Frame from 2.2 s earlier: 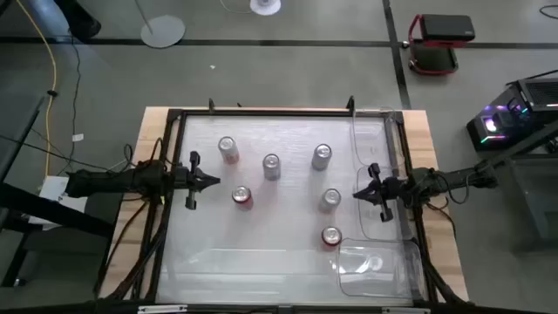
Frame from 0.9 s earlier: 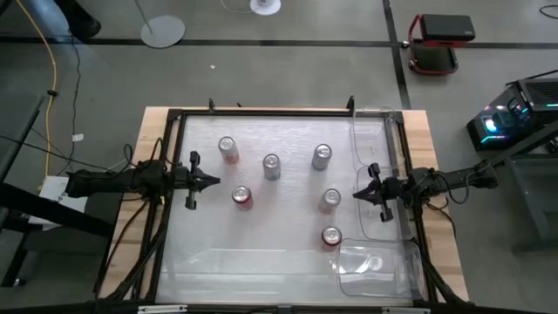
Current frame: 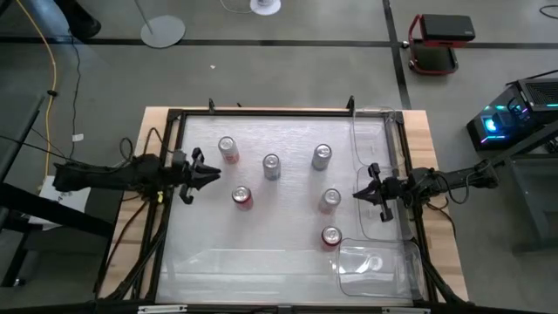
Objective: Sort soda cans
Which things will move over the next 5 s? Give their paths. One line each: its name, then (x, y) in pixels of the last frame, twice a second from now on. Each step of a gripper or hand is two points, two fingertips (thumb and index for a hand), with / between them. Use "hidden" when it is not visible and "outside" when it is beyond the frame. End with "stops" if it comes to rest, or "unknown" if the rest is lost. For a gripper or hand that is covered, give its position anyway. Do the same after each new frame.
red soda can: (242, 197) (242, 197) (242, 197) (243, 197) (243, 196) (256, 207) (271, 222) (286, 236) (298, 247) (310, 259) (312, 260)
robot's left gripper: (222, 172)/(222, 176) (243, 177)/(241, 196) (255, 181)/(255, 202) (233, 183)/(242, 200) (236, 185)/(248, 199) (244, 188)/(256, 203) (261, 204)/(268, 220) (295, 230)/(298, 250) (314, 247)/(317, 267) (313, 250)/(315, 274) (310, 244)/(311, 270)

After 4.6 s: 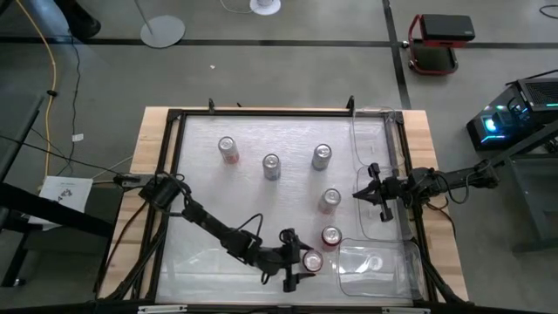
robot's left gripper: (314, 250)/(315, 274) (304, 236)/(308, 262) (275, 211)/(284, 232) (273, 212)/(282, 233) (264, 218)/(274, 238) (261, 221)/(271, 241) stops
robot's right gripper: (353, 196)/(353, 196) (353, 196)/(353, 196) (375, 188)/(375, 188) (332, 219)/(331, 216) (322, 268)/(309, 253) (312, 272)/(302, 257) (315, 269)/(304, 250) (315, 272)/(304, 253) stops

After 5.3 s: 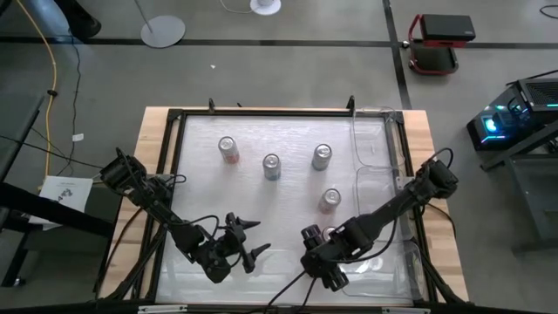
red soda can: hidden hidden hidden (341, 268) (362, 261) hidden hidden (353, 251) hidden (353, 251) (353, 251)
robot's right gripper: (317, 275)/(307, 256) (321, 280)/(309, 259) (319, 276)/(311, 258) (360, 280)/(355, 258) (364, 276)/(362, 256) (352, 263)/(350, 244) (350, 263)/(348, 241) (352, 262)/(351, 237) (337, 249)/(338, 223) (325, 239)/(329, 217) (326, 243)/(329, 222)

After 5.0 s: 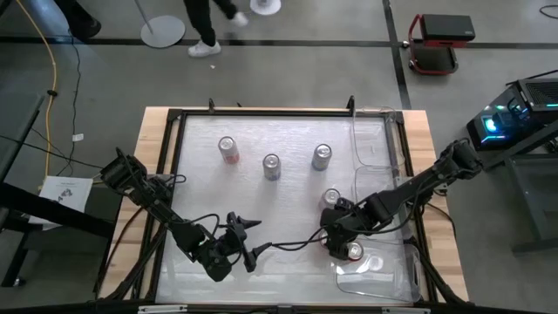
red soda can: (330, 235) (330, 235) (330, 235) (330, 235) (328, 234) (326, 235) (361, 268) (358, 272) (355, 277) stops
robot's left gripper: (262, 222)/(272, 242) (262, 222)/(272, 242) (262, 222)/(272, 242) (262, 223)/(272, 242) (262, 223)/(272, 242) (263, 223)/(272, 243) (264, 219)/(274, 238) (269, 216)/(279, 235) (269, 217)/(279, 236) (272, 223)/(280, 243) (273, 225)/(281, 245)
robot's right gripper: (326, 243)/(329, 222) (326, 236)/(330, 213) (323, 243)/(326, 220) (330, 243)/(333, 222) (324, 243)/(326, 226) (330, 247)/(328, 226) (363, 283)/(362, 261) (355, 283)/(357, 262) (351, 287)/(351, 266) stops

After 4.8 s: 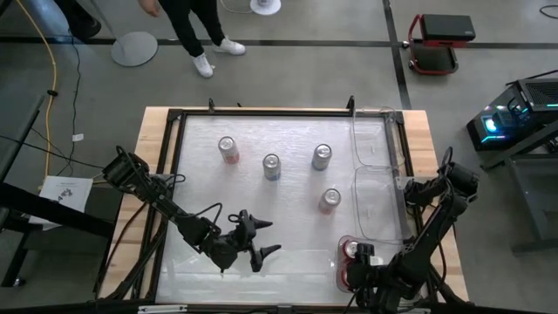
person's hand: (159, 10)/(157, 17) (162, 11)/(161, 17) (160, 12)/(158, 18) (150, 5)/(146, 10) (162, 5)/(158, 9) (159, 4)/(154, 7) (171, 4)/(166, 9) (185, 3)/(180, 8) outside outside outside
robot's left gripper: (273, 224)/(281, 245) (273, 225)/(281, 245) (276, 229)/(282, 251) (289, 253)/(291, 275) (323, 269)/(323, 283) (331, 267)/(332, 269) (336, 279)/(336, 279) (337, 284)/(337, 284) (294, 268)/(294, 268) (275, 256)/(275, 256) (284, 242)/(284, 242)
robot's right gripper: (347, 287)/(347, 266) (349, 288)/(347, 267) (351, 293)/(348, 267) (360, 286)/(359, 258) (362, 292)/(361, 262) (363, 304)/(359, 272) (363, 306)/(359, 273) (362, 305)/(359, 273) (332, 253)/(335, 226) (347, 203)/(350, 179) (335, 207)/(334, 186)

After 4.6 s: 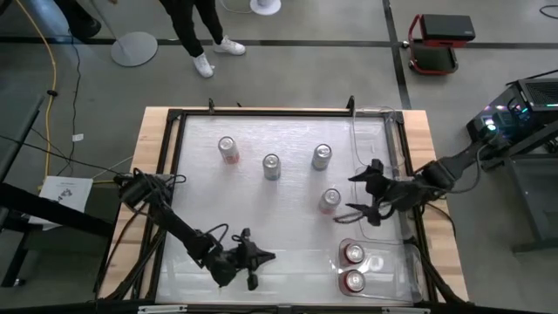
silver soda can with red markings: (330, 201) (330, 201) (330, 201) (334, 200) (356, 198) (371, 207) (372, 221) (370, 225) stops
robot's left gripper: (275, 256)/(275, 256) (287, 239)/(287, 239) (291, 227)/(291, 227) (291, 228)/(291, 228) (291, 228)/(291, 228) (292, 228)/(292, 228) (292, 228)/(292, 228) (293, 226)/(293, 226) (293, 224)/(293, 224) (285, 218)/(285, 218) (234, 152)/(240, 158)
robot's right gripper: (345, 204)/(347, 181) (333, 207)/(333, 186) (326, 204)/(326, 185) (327, 208)/(327, 191) (340, 198)/(343, 181) (373, 205)/(380, 192) (367, 224)/(373, 211) (365, 229)/(370, 212) (368, 230)/(371, 213) (359, 223)/(360, 203) (348, 219)/(347, 198)

